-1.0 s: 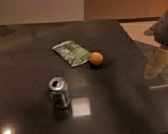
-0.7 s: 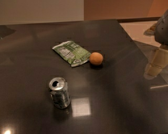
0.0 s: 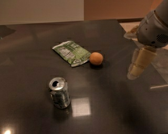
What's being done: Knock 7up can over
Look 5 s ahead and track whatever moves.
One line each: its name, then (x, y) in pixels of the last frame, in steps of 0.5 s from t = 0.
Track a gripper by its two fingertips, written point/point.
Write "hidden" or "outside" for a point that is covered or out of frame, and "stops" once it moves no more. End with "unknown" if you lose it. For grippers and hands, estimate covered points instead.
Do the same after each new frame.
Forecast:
silver 7up can: (60, 93) (60, 93) (60, 93) (60, 93) (60, 93) (60, 92) (59, 91) (65, 86) (76, 75) (90, 69) (99, 70)
robot gripper: (131, 77)/(125, 36) (112, 82)/(105, 40) (99, 86)/(91, 44) (82, 98)/(74, 54) (73, 105)/(64, 62) (66, 106)/(59, 69) (59, 99)/(56, 80) (65, 92)/(62, 74) (78, 81)/(74, 63) (93, 76)/(87, 57) (102, 77)/(94, 59)

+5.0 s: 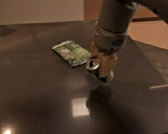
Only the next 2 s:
silver 7up can: (99, 70) (100, 76) (99, 77) (97, 77) (93, 79)
robot gripper: (102, 77)/(94, 59) (103, 83)/(94, 65) (101, 85)/(93, 66) (102, 86)/(90, 63) (108, 92)/(86, 54)

